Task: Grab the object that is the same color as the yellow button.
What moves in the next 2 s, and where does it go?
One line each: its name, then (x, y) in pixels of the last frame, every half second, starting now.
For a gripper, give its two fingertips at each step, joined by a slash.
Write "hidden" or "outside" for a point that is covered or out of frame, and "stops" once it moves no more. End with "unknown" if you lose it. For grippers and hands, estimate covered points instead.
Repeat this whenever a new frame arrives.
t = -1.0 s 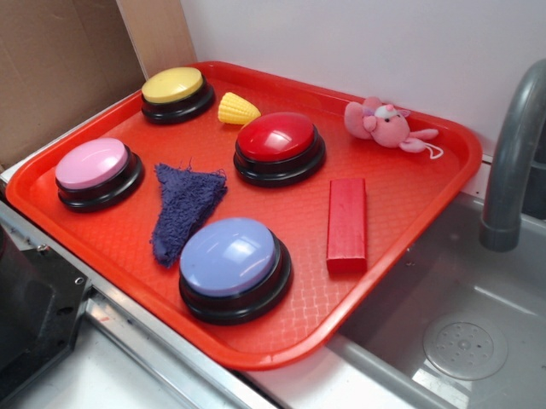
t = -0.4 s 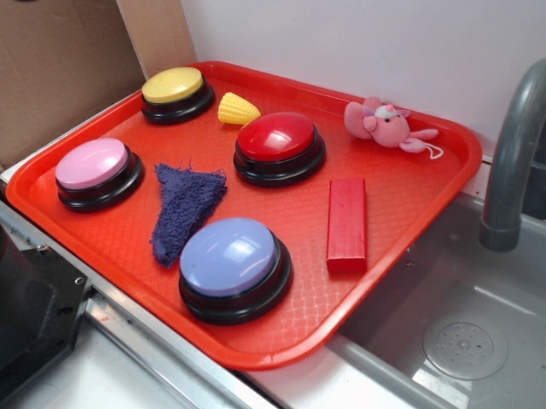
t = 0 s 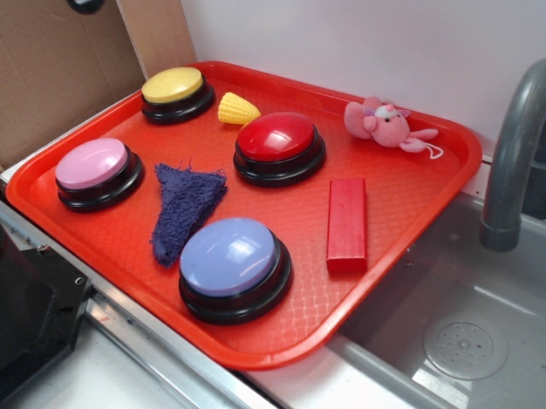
robot's right gripper: outside/(98, 5) (171, 26)/(163, 72) (214, 74)/(202, 117) (237, 83)/(224, 122) (246, 108)/(233, 140)

